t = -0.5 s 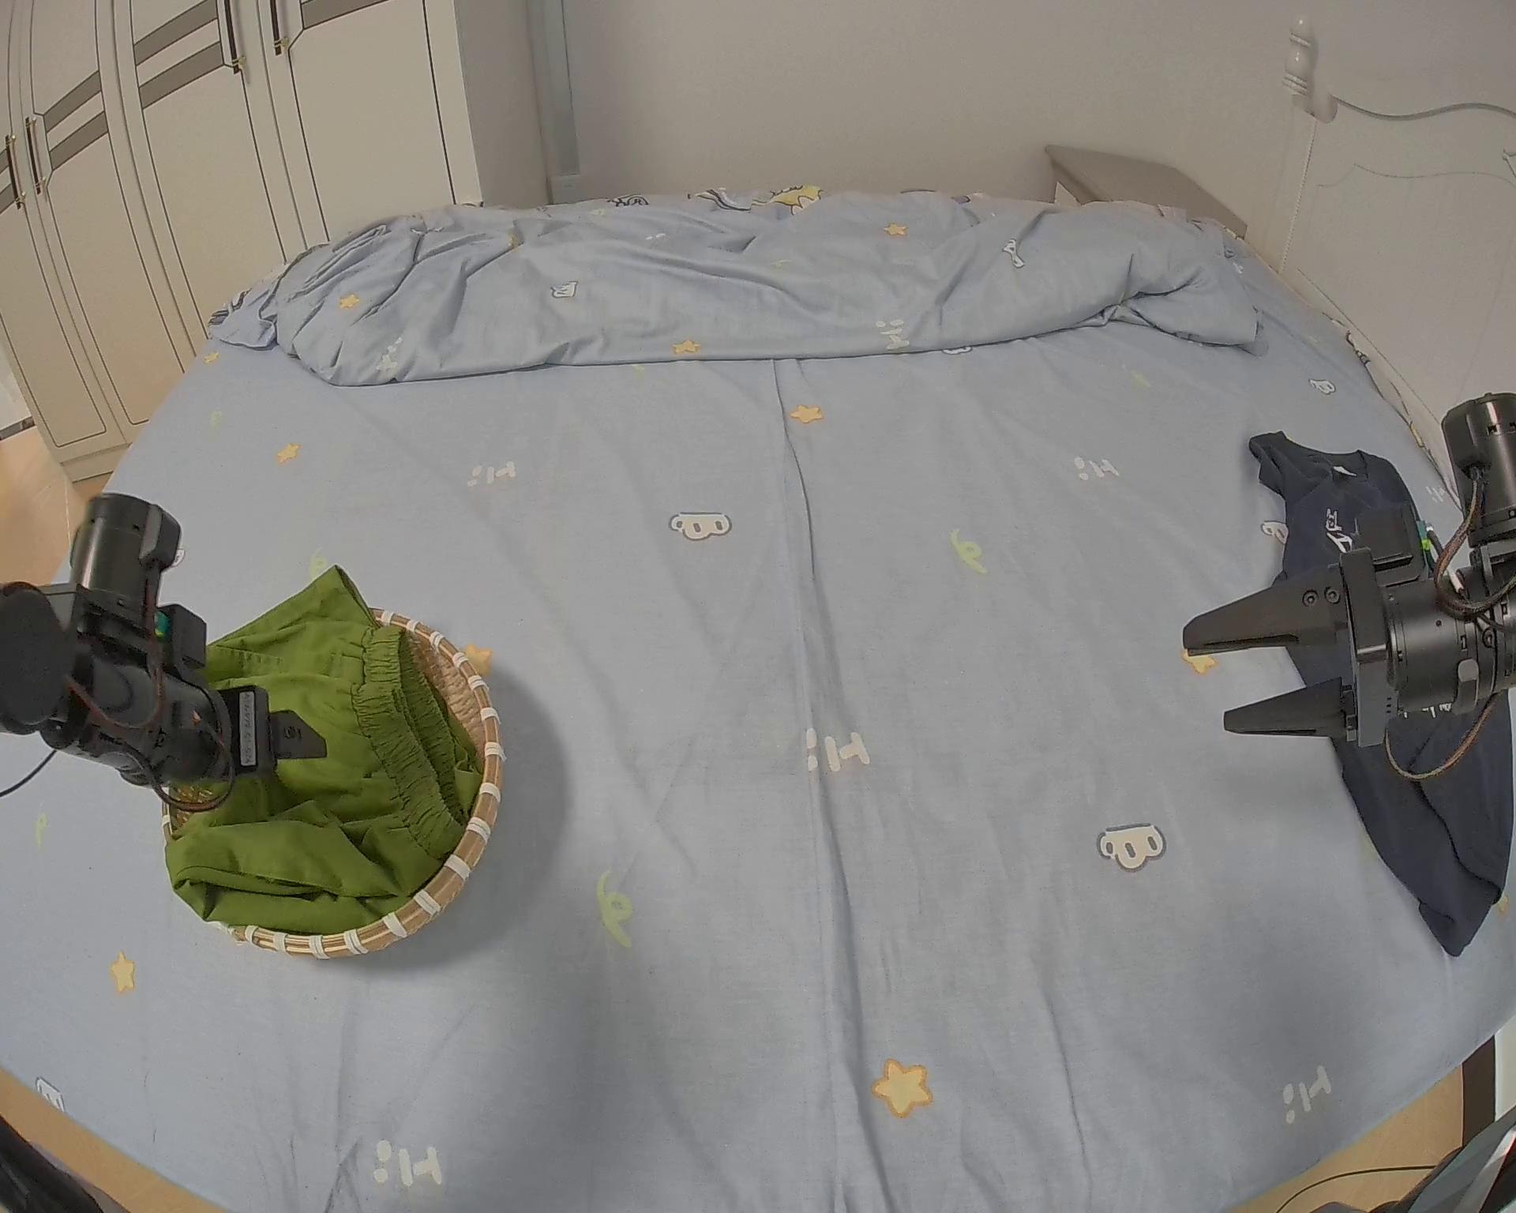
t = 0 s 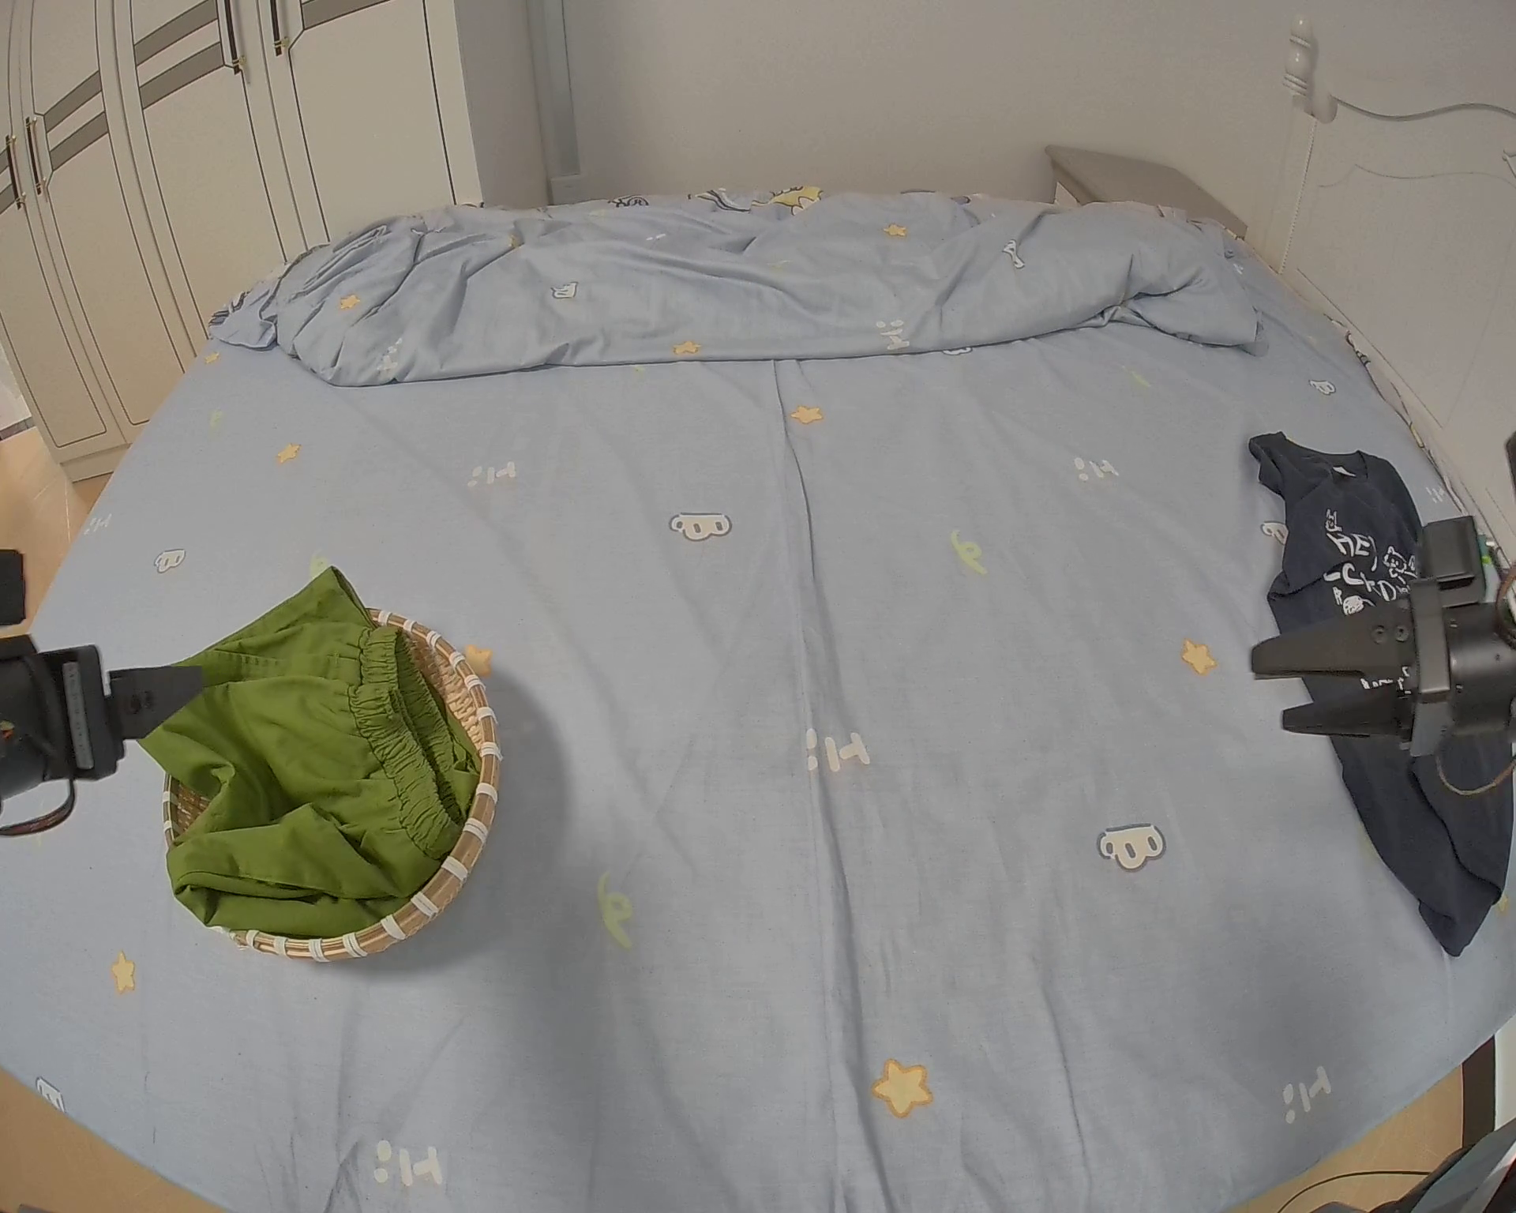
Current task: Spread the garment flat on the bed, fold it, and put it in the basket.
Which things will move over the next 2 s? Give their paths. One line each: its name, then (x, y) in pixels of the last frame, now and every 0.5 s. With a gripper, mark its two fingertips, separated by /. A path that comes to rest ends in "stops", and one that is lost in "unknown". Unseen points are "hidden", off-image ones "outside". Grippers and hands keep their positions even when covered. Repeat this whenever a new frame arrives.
robot's left gripper: (88, 679)/(198, 673) outside/(68, 910) (71, 1056)/(175, 1120) (71, 1032)/(179, 1099) (67, 1016)/(175, 1074)
robot's right gripper: (1256, 665)/(1285, 720) (1499, 835)/(1486, 807) (1456, 1177)/(1471, 1052) (1426, 1028)/(1498, 963) (1398, 1022)/(1482, 968)

